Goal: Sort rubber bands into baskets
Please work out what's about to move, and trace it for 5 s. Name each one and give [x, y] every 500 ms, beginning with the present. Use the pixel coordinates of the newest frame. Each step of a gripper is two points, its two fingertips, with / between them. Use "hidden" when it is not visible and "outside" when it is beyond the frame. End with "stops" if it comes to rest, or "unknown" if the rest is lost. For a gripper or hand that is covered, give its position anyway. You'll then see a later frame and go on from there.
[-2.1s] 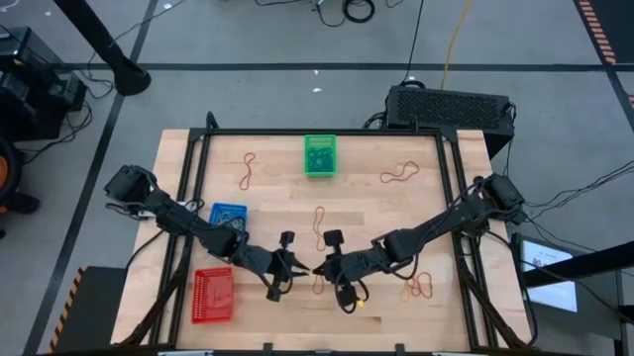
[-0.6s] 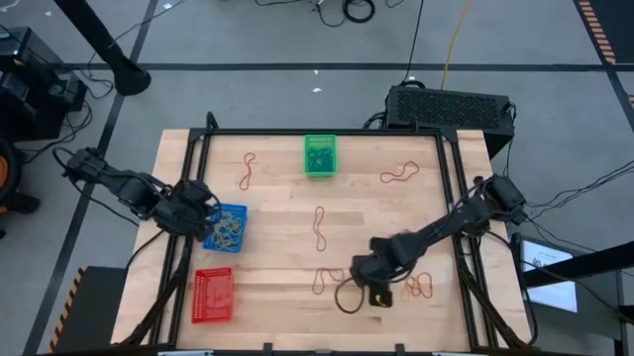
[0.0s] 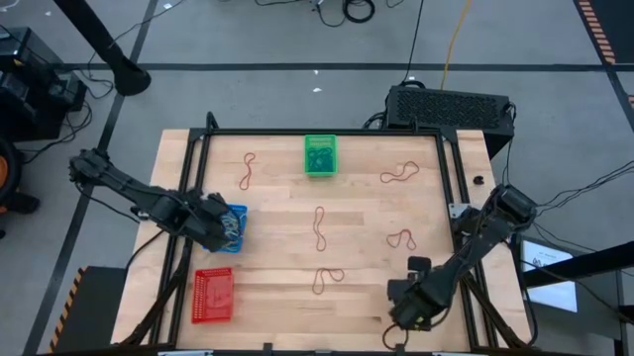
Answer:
yellow rubber band: hidden hidden hidden hidden hidden hidden [367, 276] [358, 272] [346, 266] stops
robot's left gripper: [222, 219]/[222, 219] [222, 220]/[225, 230] [225, 219]/[228, 230] [233, 224]/[236, 236] [267, 243]/[266, 256] [284, 274]/[279, 288] [306, 287]/[301, 301] [328, 273]/[325, 287] [340, 262]/[338, 275] [342, 256]/[341, 269] [342, 256]/[340, 269]
robot's right gripper: [415, 299]/[415, 287] [422, 281]/[423, 273] [420, 280]/[420, 272] [413, 273]/[414, 266] [412, 274]/[412, 273] [395, 268]/[395, 268] [375, 268]/[375, 268] [351, 268]/[351, 268] [346, 258]/[346, 258] stops

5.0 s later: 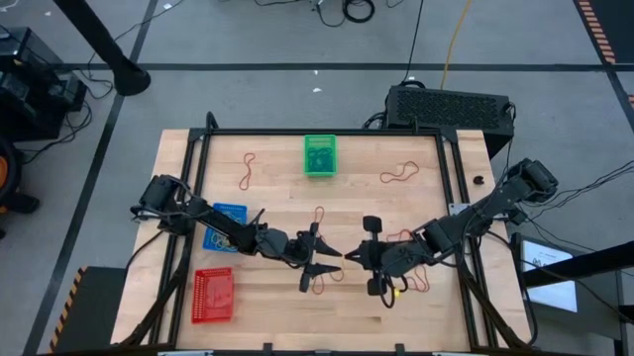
yellow rubber band: [343, 264] [343, 263] [342, 261] [340, 258] [340, 256] [337, 253] [328, 247] [299, 234] [269, 228] [243, 230] [237, 230]
robot's left gripper: [342, 256]/[340, 269] [342, 258]/[340, 271] [343, 253]/[341, 266] [343, 254]/[340, 267] [344, 254]/[343, 259] [344, 256]/[344, 256] [336, 248]/[336, 248] [303, 225]/[303, 225] [261, 211]/[261, 211] [229, 213]/[229, 213] [225, 218]/[225, 218]
robot's right gripper: [345, 256]/[345, 256] [344, 254]/[344, 254] [344, 254]/[344, 254] [343, 249]/[343, 249] [342, 247]/[342, 247] [343, 247]/[343, 246] [351, 251]/[350, 239] [354, 251]/[353, 238] stops

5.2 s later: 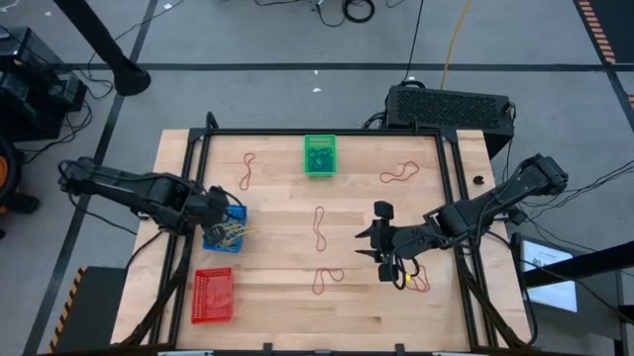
robot's left gripper: [220, 220]/[221, 220] [227, 220]/[228, 222] [236, 223]/[238, 231] [240, 228]/[241, 237] [259, 225]/[258, 233] [262, 226]/[262, 236] [258, 220]/[257, 238] [255, 222]/[254, 238] [257, 224]/[257, 225] [239, 216]/[239, 216] [227, 223]/[227, 223]

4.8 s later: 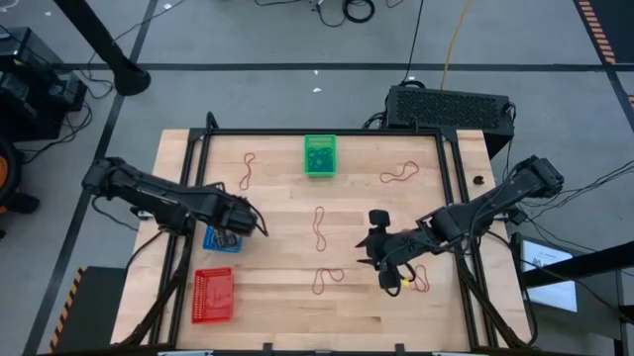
red rubber band: [401, 239] hidden hidden hidden [401, 239] [401, 239] [401, 239] [401, 239] [397, 238] [378, 237] [338, 235]
robot's left gripper: [225, 216]/[225, 216] [230, 222]/[231, 226] [233, 212]/[234, 220] [274, 223]/[273, 233] [288, 239]/[285, 250] [278, 217]/[277, 228] [254, 205]/[253, 216] [254, 215]/[252, 225] [254, 216]/[251, 227] [254, 217]/[251, 227] [252, 198]/[253, 207]
robot's right gripper: [358, 260]/[357, 248] [356, 258]/[354, 245] [360, 256]/[358, 243] [381, 246]/[383, 234] [396, 254]/[400, 244] [405, 249]/[409, 240] [404, 235]/[408, 226] [405, 231]/[408, 223] [407, 235]/[410, 228] [385, 234]/[385, 234] [340, 229]/[340, 229]

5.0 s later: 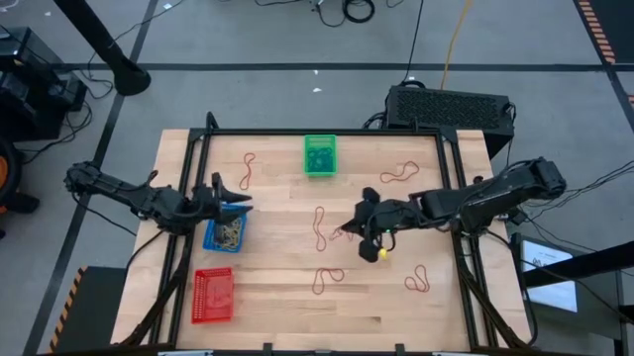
red rubber band: [342, 233] [284, 261] [234, 285] [224, 286] [221, 287] stops
robot's left gripper: [253, 199]/[253, 208] [245, 181]/[249, 188] [237, 169]/[242, 174] [237, 169]/[243, 174] [239, 170]/[245, 176] [240, 171]/[245, 177] [241, 172]/[246, 178] [242, 175]/[247, 181] [244, 178]/[249, 184] stops
robot's right gripper: [343, 228]/[343, 228] [281, 247]/[281, 247] [230, 273]/[230, 273] [217, 271]/[217, 271] [223, 281]/[223, 281] [223, 283]/[222, 279] [228, 282]/[226, 272] [267, 264]/[264, 253] [313, 236]/[312, 228] [320, 223]/[319, 216] [318, 228]/[317, 221]

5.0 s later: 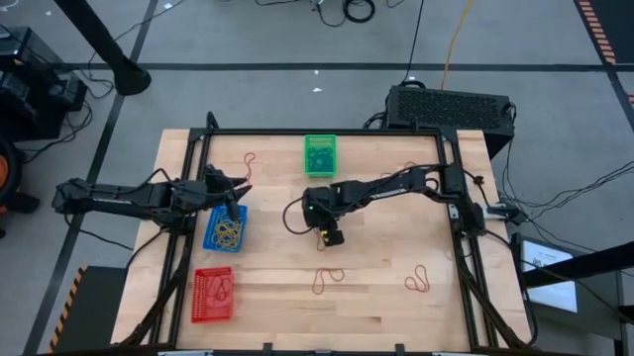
red rubber band: [319, 228] [319, 228] [320, 230] [303, 239] [273, 264] [251, 273] [221, 289] stops
robot's left gripper: [248, 180]/[252, 186] [249, 181]/[253, 187] [250, 180]/[254, 187] [249, 184]/[253, 191] [247, 182]/[251, 189] [238, 172]/[244, 178] [228, 166]/[234, 171] stops
robot's right gripper: [319, 228]/[317, 221] [320, 228]/[320, 227] [322, 227]/[322, 227] [303, 234]/[303, 234] [272, 256]/[272, 256] [246, 264]/[246, 264] [216, 290]/[216, 290] [216, 281]/[216, 281] [223, 291]/[223, 291] [221, 288]/[221, 287] [226, 284]/[223, 275]

